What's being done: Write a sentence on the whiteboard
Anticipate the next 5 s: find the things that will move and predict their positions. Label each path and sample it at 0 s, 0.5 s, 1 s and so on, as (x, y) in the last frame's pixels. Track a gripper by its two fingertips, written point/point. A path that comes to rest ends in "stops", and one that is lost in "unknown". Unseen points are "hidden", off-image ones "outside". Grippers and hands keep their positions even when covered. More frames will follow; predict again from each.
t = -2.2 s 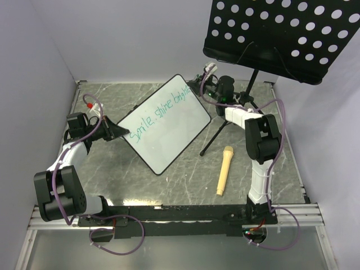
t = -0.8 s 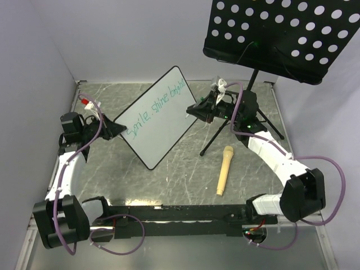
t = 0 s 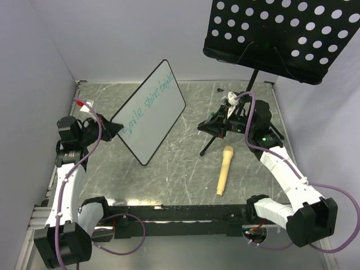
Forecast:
whiteboard with green writing: (151, 113) (148, 112) (144, 110) (140, 104) (136, 100) (133, 102) (133, 106) (133, 108) (133, 107) (127, 109) (127, 109)
robot's left gripper: (122, 125)/(122, 125) (120, 121)/(120, 121) (116, 109)/(116, 109) (112, 98)/(112, 98) (109, 87)/(110, 87) (108, 89)/(108, 89) (108, 102)/(108, 102) (106, 110)/(106, 110) (106, 112)/(106, 112) (102, 120)/(107, 121) (102, 126)/(106, 126)

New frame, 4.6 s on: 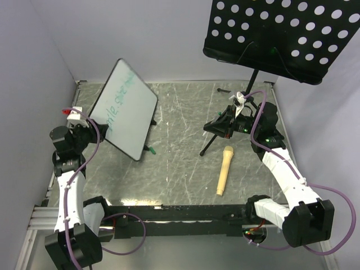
whiteboard with green writing: (125, 110) (127, 109) (129, 107) (130, 105) (129, 106) (132, 107) (135, 106) (135, 104) (132, 98) (129, 98) (126, 97)
robot's left gripper: (100, 124)/(107, 125) (105, 126)/(108, 126) (103, 123)/(107, 124) (102, 120)/(107, 121) (101, 122)/(107, 123) (101, 130)/(107, 132) (101, 128)/(107, 130) (97, 116)/(103, 119) (95, 111)/(100, 113) (93, 110)/(99, 113) (90, 110)/(96, 112)

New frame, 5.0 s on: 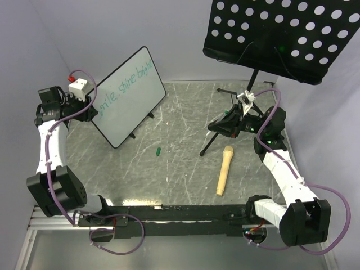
whiteboard with green writing: (126, 97) (125, 97) (123, 97) (120, 98) stops
robot's left gripper: (89, 110)/(96, 112) (86, 110)/(95, 113) (83, 110)/(94, 113) (80, 107)/(92, 110) (75, 105)/(89, 108) (73, 103)/(87, 106) (66, 101)/(84, 105) (52, 89)/(75, 89) (89, 86)/(108, 82) (152, 149)/(170, 148) (152, 145)/(165, 144)

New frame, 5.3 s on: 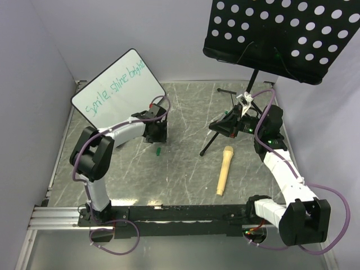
white marker pen: (217, 124) (217, 124) (217, 124) (217, 123) (212, 128) (204, 135) (199, 157) (196, 171) (195, 172) (194, 173) (191, 173)
green marker cap: (159, 151) (159, 151) (159, 151) (162, 149) (173, 147) (185, 146) (191, 150) (194, 151) (191, 148) (188, 145) (186, 141)
robot's left gripper: (153, 142)/(164, 142) (156, 148)/(164, 149) (157, 149)/(162, 150) (160, 149)/(162, 150) (176, 125)/(176, 124) (186, 143)/(186, 142) (196, 152)/(196, 150) (197, 150)/(198, 149) (194, 139)/(195, 138) (188, 138)/(188, 137) (184, 136)/(184, 135)
robot's right gripper: (209, 125)/(210, 124) (209, 126)/(210, 124) (209, 126)/(210, 125) (209, 125)/(210, 124) (202, 128)/(202, 126) (194, 138)/(194, 136) (191, 161)/(190, 159) (190, 168)/(189, 167) (199, 167)/(198, 166) (188, 172)/(187, 172) (183, 169)/(182, 169)

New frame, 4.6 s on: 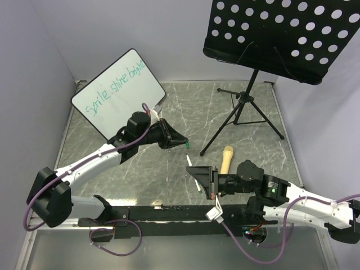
white marker pen: (193, 173) (190, 173) (189, 170) (189, 167) (188, 165) stops
robot's left gripper: (187, 140)/(187, 139) (184, 135)/(184, 134) (183, 134)/(184, 133) (183, 135)/(183, 134) (182, 136)/(183, 136) (182, 137)/(182, 136) (181, 138)/(182, 137) stops
robot's right gripper: (185, 170)/(185, 170) (182, 169)/(182, 169) (181, 167)/(181, 166) (183, 163)/(182, 162) (182, 161)/(182, 161) stops

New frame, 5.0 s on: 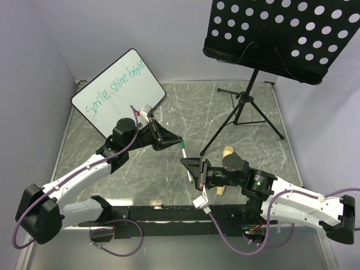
white marker pen: (187, 164) (187, 163) (186, 162) (186, 160) (186, 158) (189, 155) (192, 158) (196, 173) (198, 190) (197, 191) (194, 189)
green marker cap: (182, 144) (184, 144) (185, 144) (186, 143) (187, 142) (191, 138) (194, 142) (197, 157) (196, 174) (194, 175) (193, 173)
robot's left gripper: (181, 139)/(182, 139) (184, 143)/(184, 142) (189, 139)/(189, 139) (187, 141)/(188, 141) (188, 143)/(189, 142) (187, 147)/(190, 143) (179, 153)/(186, 149) (171, 152)/(178, 148) (179, 160)/(185, 157) (186, 165)/(191, 162) (193, 168)/(195, 167)
robot's right gripper: (181, 161)/(180, 160) (181, 156)/(181, 155) (183, 152)/(182, 151) (181, 153)/(180, 153) (180, 153)/(180, 152) (183, 150)/(183, 149) (187, 149)/(187, 149) (190, 167)/(189, 166) (191, 191)/(191, 191) (188, 189)/(188, 189) (187, 186)/(186, 186)

